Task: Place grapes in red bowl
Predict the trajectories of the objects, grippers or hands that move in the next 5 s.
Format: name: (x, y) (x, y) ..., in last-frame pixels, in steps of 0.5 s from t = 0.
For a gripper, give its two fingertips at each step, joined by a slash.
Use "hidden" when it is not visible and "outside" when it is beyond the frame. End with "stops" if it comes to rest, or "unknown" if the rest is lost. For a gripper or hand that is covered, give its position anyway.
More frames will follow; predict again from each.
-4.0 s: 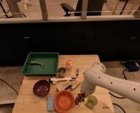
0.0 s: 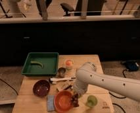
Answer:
bunch of purple grapes: (75, 101) (75, 101) (75, 101) (75, 101) (74, 101) (72, 100) (69, 99) (65, 98) (64, 99) stops
robot's right gripper: (76, 98)/(75, 98) (77, 98)/(75, 98) (76, 99)/(74, 98) (77, 99)/(73, 97) (80, 100)/(71, 97) (75, 98)/(74, 97) (72, 97)/(71, 96) (67, 97)/(66, 97) (67, 98)/(64, 97) (71, 98)/(59, 97) (74, 98)/(57, 96)

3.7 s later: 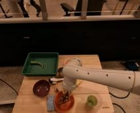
robot's right gripper: (67, 97)/(66, 97) (68, 98)/(62, 97) (73, 98)/(57, 96) stops

